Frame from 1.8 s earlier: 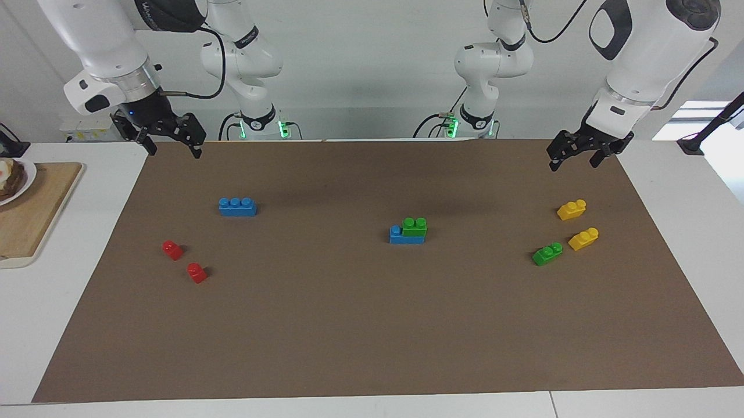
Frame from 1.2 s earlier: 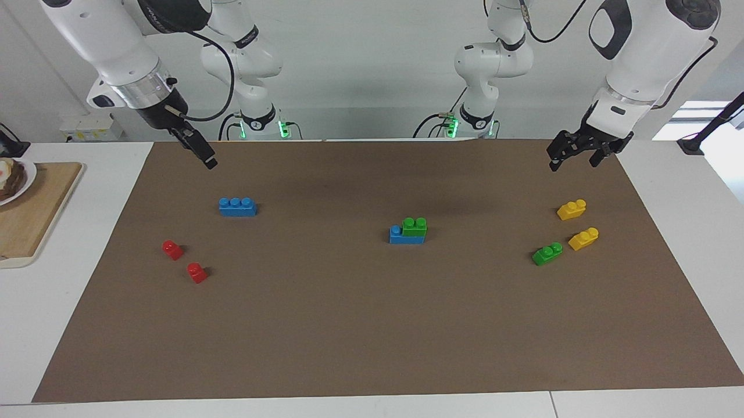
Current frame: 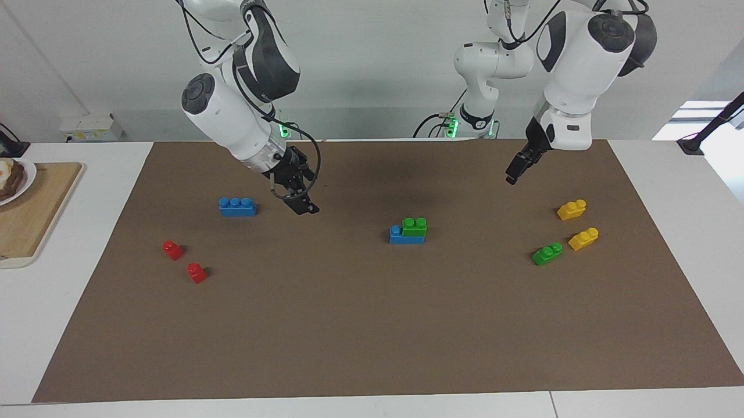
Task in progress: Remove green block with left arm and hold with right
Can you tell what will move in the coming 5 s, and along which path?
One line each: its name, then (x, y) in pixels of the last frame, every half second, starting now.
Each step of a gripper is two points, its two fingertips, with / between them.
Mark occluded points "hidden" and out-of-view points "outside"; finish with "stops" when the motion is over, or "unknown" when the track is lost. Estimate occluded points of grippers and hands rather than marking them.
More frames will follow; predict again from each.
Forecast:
robot's left gripper: (512, 181)/(533, 162) (466, 203)/(468, 176) (451, 224)/(445, 197) (438, 231)/(431, 205) (429, 238)/(422, 212) (422, 242)/(415, 216) (422, 242)/(415, 216) (419, 239)/(414, 222) (418, 236)/(415, 226) (417, 236)/(415, 226) (426, 234)/(424, 224)
robot's right gripper: (314, 181)/(316, 211) (353, 202)/(353, 230) (368, 209)/(367, 235) (382, 215)/(382, 239) (389, 215)/(391, 238) (390, 221)/(391, 244) (391, 224)/(392, 248) (392, 226)/(393, 250) (394, 233)/(394, 246) stops

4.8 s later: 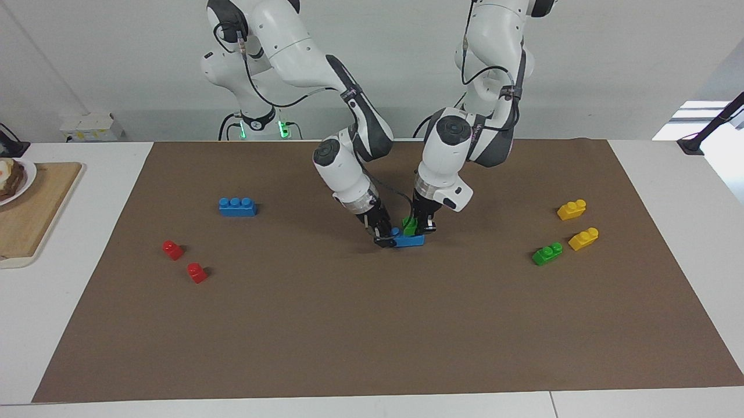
green block: (414, 225) (432, 217) (483, 201) (528, 199) (539, 197) (536, 204) (532, 211) (529, 218) stops
long blue block: (407, 237) (407, 237) (405, 237) (387, 242) (299, 240) (283, 241) (266, 241) (251, 242) stops
robot's left gripper: (419, 235)/(416, 225) (440, 226)/(438, 216) (490, 212)/(490, 202) (532, 211)/(536, 203) (538, 208)/(546, 202) (536, 208)/(546, 206) (526, 220)/(536, 218) (522, 224)/(531, 222) (515, 225)/(533, 221) (517, 227)/(543, 220) (534, 214)/(563, 207)
robot's right gripper: (393, 237)/(394, 246) (393, 237)/(394, 246) (393, 238)/(394, 247) (371, 242)/(371, 252) (283, 242)/(282, 253) (238, 239)/(236, 250) (240, 241)/(238, 252) (241, 241)/(239, 251) (239, 231)/(236, 256) (223, 206)/(223, 233) (185, 182)/(201, 201)

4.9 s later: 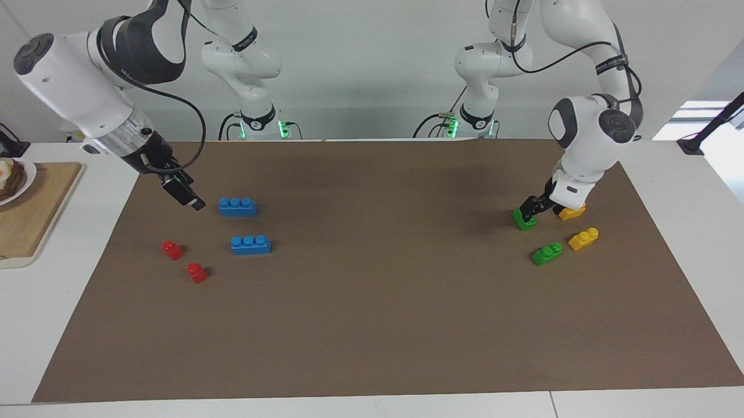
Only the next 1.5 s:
robot's left gripper: (526, 220)/(554, 213) (547, 198)/(580, 192) (560, 178)/(596, 173) (557, 167)/(593, 162)
robot's right gripper: (191, 185)/(202, 207) (171, 165)/(206, 172) (167, 157)/(208, 160) (167, 157)/(208, 158)

